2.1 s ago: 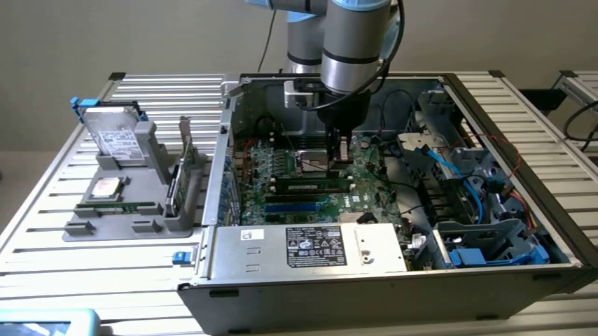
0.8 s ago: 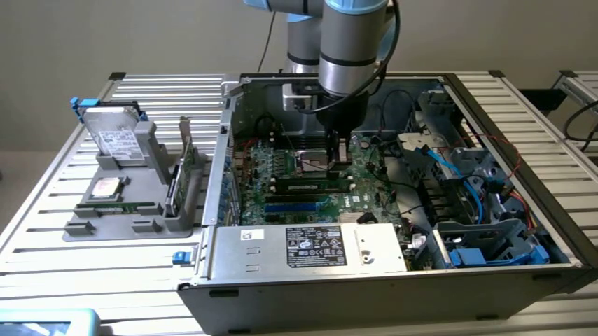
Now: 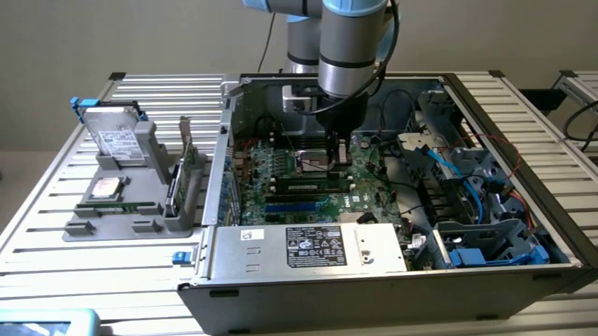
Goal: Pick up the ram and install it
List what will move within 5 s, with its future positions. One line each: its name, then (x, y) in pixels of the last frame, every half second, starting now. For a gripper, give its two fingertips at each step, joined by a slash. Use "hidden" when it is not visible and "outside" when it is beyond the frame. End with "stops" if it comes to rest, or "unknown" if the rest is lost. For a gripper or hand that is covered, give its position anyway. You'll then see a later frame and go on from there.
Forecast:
gripper: (332, 179)/(332, 179) (332, 179)/(332, 179) (332, 179)/(332, 180) (331, 180)/(331, 180) (331, 180)/(331, 180) (328, 178)/(328, 178) (319, 178)/(319, 178) (308, 178)/(308, 178) stops

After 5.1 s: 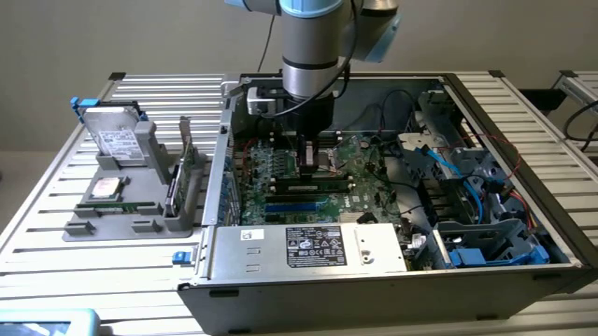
gripper: (305, 181)/(305, 181) (305, 181)/(305, 182) (306, 179)/(306, 179) (311, 177)/(311, 177) (316, 176)/(316, 176) stops

